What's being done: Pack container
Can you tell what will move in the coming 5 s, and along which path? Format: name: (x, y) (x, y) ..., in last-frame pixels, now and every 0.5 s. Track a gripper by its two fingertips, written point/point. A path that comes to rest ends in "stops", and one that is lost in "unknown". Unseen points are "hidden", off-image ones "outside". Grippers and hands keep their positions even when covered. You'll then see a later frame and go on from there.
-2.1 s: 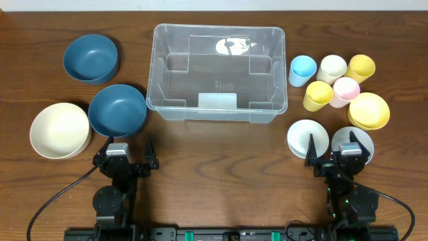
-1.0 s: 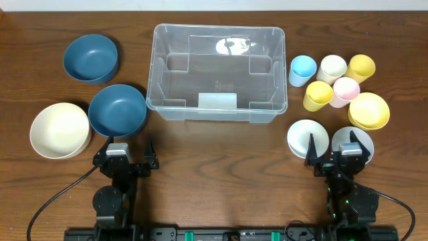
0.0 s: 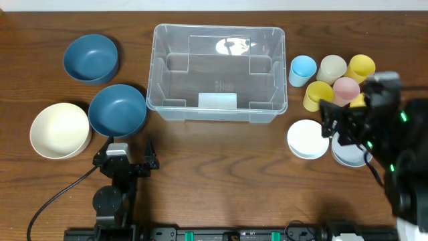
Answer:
small grey bowl: (352, 146) (352, 146) (352, 146) (349, 148) (344, 151) (340, 149) (329, 124) (281, 92) (245, 63) (240, 57) (247, 59)
small white bowl: (308, 139) (308, 139) (308, 139) (306, 139) (303, 138) (300, 138) stops
robot's right gripper: (320, 100)/(362, 96) (327, 120)/(360, 139) (356, 143)/(373, 169) (350, 156)/(360, 174) (352, 169)/(352, 169) (352, 172)/(352, 172) (350, 135)/(350, 135) (276, 78)/(276, 78) (257, 51)/(257, 51) (259, 54)/(259, 54) (265, 54)/(265, 54)

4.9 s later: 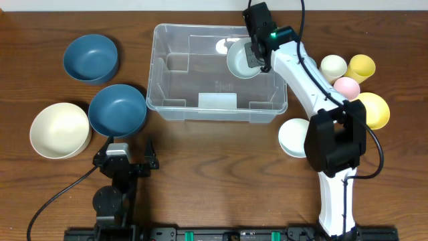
small grey bowl: (246, 58) (248, 60) (253, 66) stops
small white bowl: (299, 138) (299, 138) (299, 138) (299, 138) (299, 138) (299, 138) (299, 138) (297, 137) (281, 152) (255, 166) (237, 141)
robot's right gripper: (265, 54)/(265, 54) (265, 57)/(265, 57) (261, 56)/(278, 51) (249, 43)/(272, 38) (305, 77)/(333, 80) (313, 118)/(335, 123) (307, 140)/(326, 148) (304, 151)/(313, 155) (306, 161)/(306, 161) (271, 173)/(271, 173) (248, 152)/(248, 152)

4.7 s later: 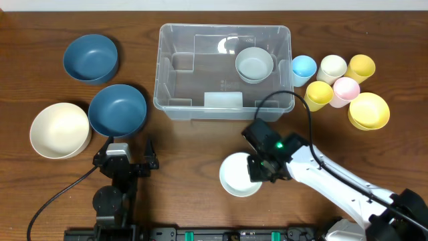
small white bowl: (241, 174) (234, 112) (236, 84) (243, 73) (249, 62) (253, 61) stops
robot's right gripper: (260, 175)/(260, 175) (243, 117)/(243, 117) (286, 42)/(286, 42) (268, 55)/(268, 55) (270, 53)/(270, 53) (258, 56)/(282, 57) (254, 54)/(289, 50) (364, 69)/(399, 89) (413, 97)/outside (386, 121)/(398, 137) (374, 128)/(381, 139)

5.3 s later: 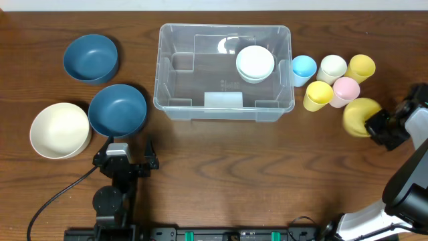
small yellow bowl: (362, 117) (337, 130) (299, 139) (264, 93) (257, 74) (257, 64) stops
robot's right gripper: (370, 134)/(372, 136) (349, 146)/(349, 146) (319, 146)/(319, 146) (282, 99)/(282, 99) (266, 54)/(266, 54) (273, 51)/(277, 51) (249, 55)/(274, 55) (247, 36)/(269, 35) (255, 48)/(275, 48) (257, 49)/(277, 49) (256, 54)/(275, 54)

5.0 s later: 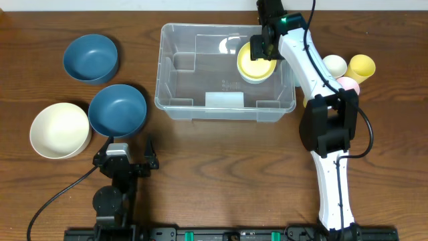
pink cup: (344, 92) (344, 92) (344, 92) (344, 92) (344, 92) (344, 92) (344, 92) (344, 92) (346, 95) (319, 87) (286, 77)
robot's right gripper: (256, 54)/(275, 54) (262, 48)/(268, 48) (259, 50)/(272, 49) (258, 47)/(281, 45) (324, 39)/(358, 47) (373, 79)/(400, 96) (361, 86)/(381, 99) (353, 97)/(364, 103) (359, 99)/(359, 99) (362, 105)/(362, 105) (323, 68)/(323, 68)

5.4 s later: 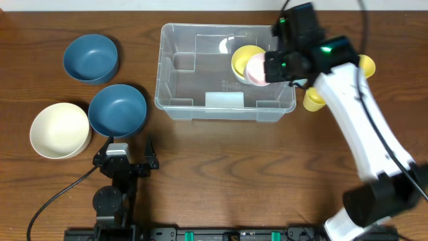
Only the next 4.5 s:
pink cup: (259, 70) (256, 77) (253, 85) (250, 92) stops
yellow cup: (360, 70) (360, 70) (360, 70) (360, 70) (360, 70) (360, 70) (360, 70) (359, 73) (358, 84) (343, 35)
robot's right gripper: (273, 69)/(273, 69) (264, 93)/(264, 93) (258, 92)/(267, 91) (252, 81)/(279, 79) (321, 45)/(352, 54) (363, 51)/(386, 67) (367, 72)/(382, 84) (368, 82)/(371, 85) (370, 92)/(370, 92) (357, 40)/(357, 40)

